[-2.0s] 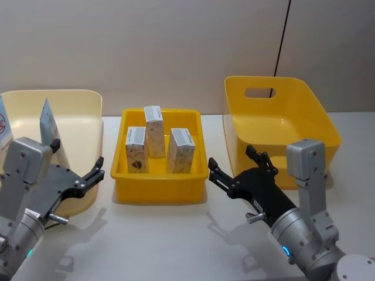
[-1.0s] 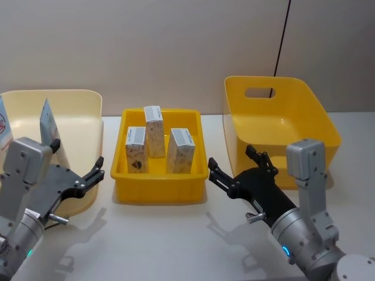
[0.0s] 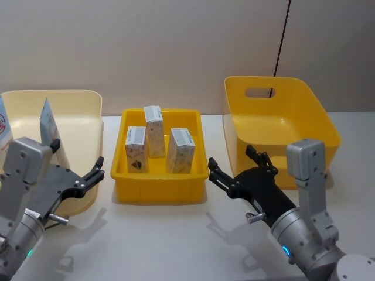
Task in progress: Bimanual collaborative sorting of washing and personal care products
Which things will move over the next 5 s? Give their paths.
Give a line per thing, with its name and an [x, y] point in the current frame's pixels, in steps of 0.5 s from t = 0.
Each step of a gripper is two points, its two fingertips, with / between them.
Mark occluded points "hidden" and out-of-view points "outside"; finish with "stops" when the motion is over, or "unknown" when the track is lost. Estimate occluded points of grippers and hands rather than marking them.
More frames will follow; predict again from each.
left gripper: [57, 141]/[101, 159] [55, 141]/[100, 159] [54, 142]/[98, 159] [54, 142]/[98, 159] [54, 142]/[98, 159] [54, 142]/[98, 159] [50, 141]/[95, 158] [43, 139]/[87, 153] [38, 139]/[82, 149] [34, 139]/[77, 146] [29, 139]/[72, 143]

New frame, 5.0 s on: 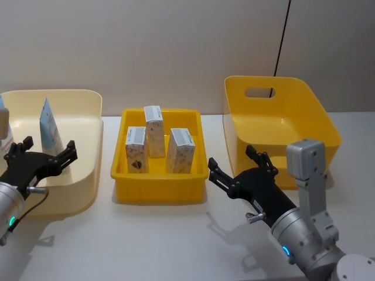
blue and white tube: [53, 140] [53, 140] [53, 140] [50, 141] [48, 141] [45, 123] [46, 100] [69, 92] [112, 108] [141, 121] [152, 126]
left gripper: [29, 139]/[72, 143] [29, 136]/[71, 140] [29, 137]/[70, 141] [37, 138]/[63, 140] [40, 137]/[58, 139] [39, 119]/[54, 120] [44, 95]/[58, 97] [70, 89]/[83, 93] [115, 105]/[127, 110] [145, 119]/[156, 124] [156, 124]/[167, 130]

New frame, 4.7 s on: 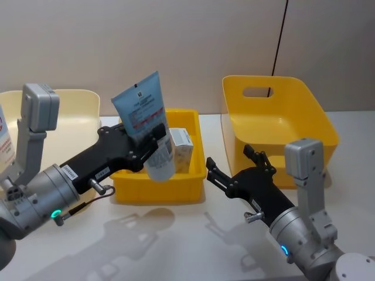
blue and white tube: [148, 125] [154, 128] [155, 128] [156, 129] [156, 129] [156, 129] [156, 130] [157, 131] [157, 132] [158, 135] [164, 133]
left gripper: [152, 122]/[162, 128] [158, 125]/[169, 131] [159, 125]/[171, 131] [160, 126]/[171, 132] [160, 126]/[171, 132] [160, 126]/[171, 132] [159, 124]/[172, 132] [157, 123]/[172, 132] [152, 120]/[174, 135] [145, 116]/[178, 139] [146, 116]/[178, 139]
right gripper: [209, 160]/[247, 148] [207, 160]/[243, 145] [203, 172]/[234, 150] [194, 179]/[222, 153] [173, 175]/[202, 147] [152, 172]/[182, 141] [145, 167]/[171, 141] [142, 161]/[162, 143] [139, 157]/[156, 144] [139, 156]/[155, 144] [146, 154]/[162, 142]

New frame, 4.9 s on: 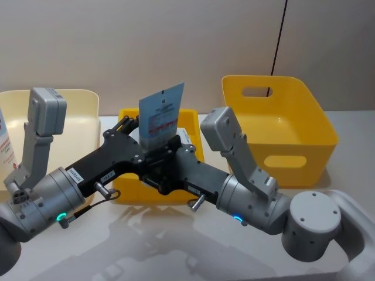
blue and white tube: [159, 135] [183, 127] [223, 108] [266, 89] [297, 77] [310, 77] [307, 83] [288, 107] [269, 127] [267, 129] [264, 131]
right gripper: [142, 156]/[158, 144] [162, 146]/[182, 133] [197, 120]/[228, 111] [238, 94]/[273, 90] [272, 78]/[306, 78] [289, 78]/[321, 79] [288, 82]/[321, 82] [274, 87]/[317, 87] [269, 87]/[318, 87] [263, 83]/[310, 82] [257, 78]/[302, 77]

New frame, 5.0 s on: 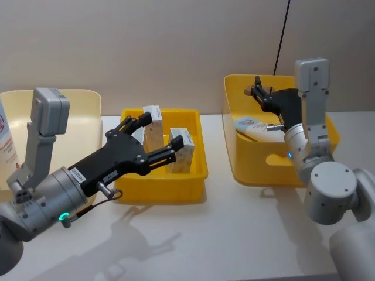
left gripper: [149, 116]/[180, 139] [130, 124]/[164, 145] [101, 133]/[139, 153] [71, 139]/[113, 157] [56, 141]/[100, 159] stops
right gripper: [257, 78]/[302, 77] [247, 93]/[288, 86] [232, 121]/[271, 112] [216, 148]/[255, 136] [209, 160]/[247, 147] [203, 158]/[240, 145] [192, 153]/[229, 140] [182, 148]/[218, 135] [174, 147]/[210, 134] [168, 147]/[204, 136] [162, 148]/[197, 138]

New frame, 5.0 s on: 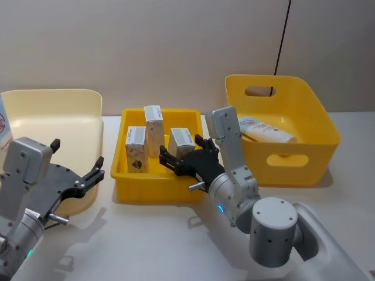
small patterned carton: [180, 151] [179, 150] [179, 150] [179, 136] [187, 102] [231, 69] [267, 67] [271, 87] [267, 101] [263, 112] [260, 122]
right gripper: [162, 148]/[197, 138] [169, 145]/[192, 139] [172, 143]/[191, 138] [172, 128]/[192, 123] [182, 95]/[203, 91] [223, 61]/[246, 57] [260, 60]/[284, 57] [265, 78]/[289, 76] [260, 90]/[283, 88] [255, 98]/[281, 97] [249, 104]/[282, 103]

